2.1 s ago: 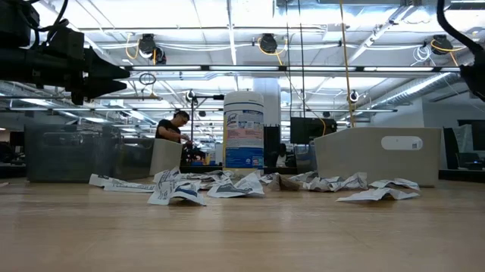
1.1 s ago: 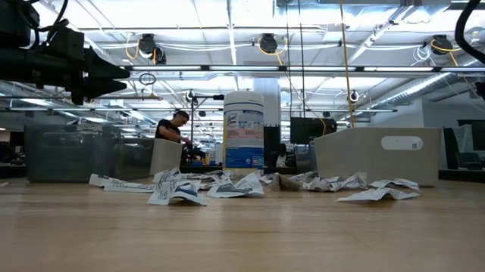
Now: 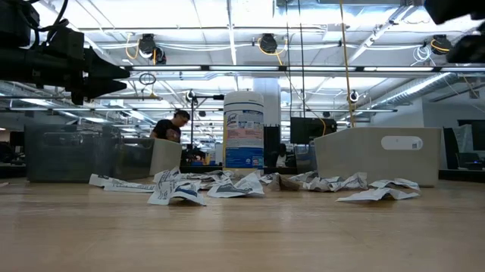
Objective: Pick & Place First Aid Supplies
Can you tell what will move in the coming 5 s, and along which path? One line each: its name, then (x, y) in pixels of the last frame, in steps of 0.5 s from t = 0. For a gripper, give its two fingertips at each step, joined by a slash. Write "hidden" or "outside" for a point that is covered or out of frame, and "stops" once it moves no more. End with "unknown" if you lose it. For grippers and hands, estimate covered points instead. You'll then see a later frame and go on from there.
white first aid packet: hidden (447, 78) (403, 105) (388, 120) (348, 126) (333, 131) hidden hidden hidden hidden hidden
robot's right gripper: outside (466, 68)/(466, 68) (387, 103)/(387, 103) (393, 109)/(393, 109) (347, 114)/(347, 114) (339, 130)/(339, 130) (341, 142)/(342, 141) (339, 131)/(341, 130) (356, 100)/(355, 100) (362, 86)/(358, 87) (411, 61)/(393, 68)

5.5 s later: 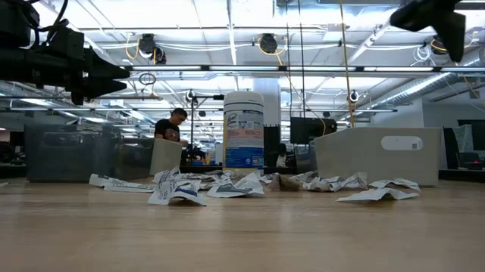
white first aid packet: hidden hidden hidden hidden hidden hidden hidden (359, 106) (348, 114) (337, 122) hidden
robot's right gripper: outside/(457, 56) outside outside outside outside outside (392, 93)/(392, 93) (347, 111)/(347, 111) (349, 119)/(349, 119) (336, 119)/(336, 119) (331, 138)/(331, 138)

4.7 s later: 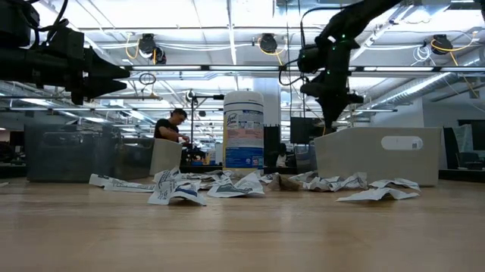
robot's right gripper: (331, 121)/(331, 121) (332, 145)/(332, 145) (330, 142)/(337, 140) (327, 137)/(327, 135) (340, 117)/(334, 117) (338, 108)/(327, 109) (359, 81)/(336, 89) (383, 55)/(349, 71) (395, 119)/(352, 124) (418, 197)/(368, 193) (391, 198)/(389, 198)

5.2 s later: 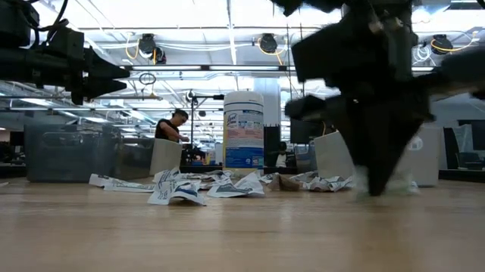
white first aid packet: (381, 184) (365, 109) (354, 87) (338, 108) (339, 119) (339, 122) hidden hidden hidden hidden hidden
robot's right gripper: (379, 186)/(379, 186) (362, 110)/(361, 110) (343, 95)/(343, 95) (326, 111)/(326, 111) (334, 118)/(334, 118) (330, 128)/(330, 128) (327, 149)/(327, 149) (325, 148)/(327, 147) (302, 111)/(305, 112) (286, 69)/(288, 75) (282, 35)/(281, 45)

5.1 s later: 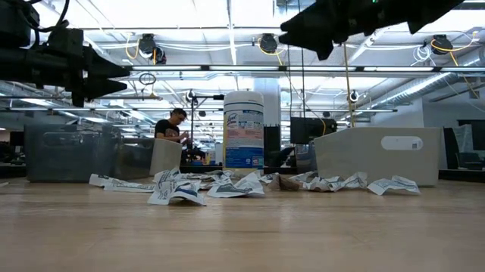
robot's left gripper: (128, 85)/(131, 72) (129, 79)/(125, 65) (126, 92)/(122, 75) (104, 92)/(85, 80) (16, 100)/outside outside outside outside outside outside outside
robot's right gripper: (282, 29)/(281, 39) (283, 27)/(282, 38) (282, 31)/(281, 40) (281, 35)/(280, 43) (283, 32)/(281, 40) (290, 12)/(289, 22) (294, 16)/(292, 26) (294, 14)/(292, 24) (295, 12)/(293, 22) (294, 6)/(292, 16) outside

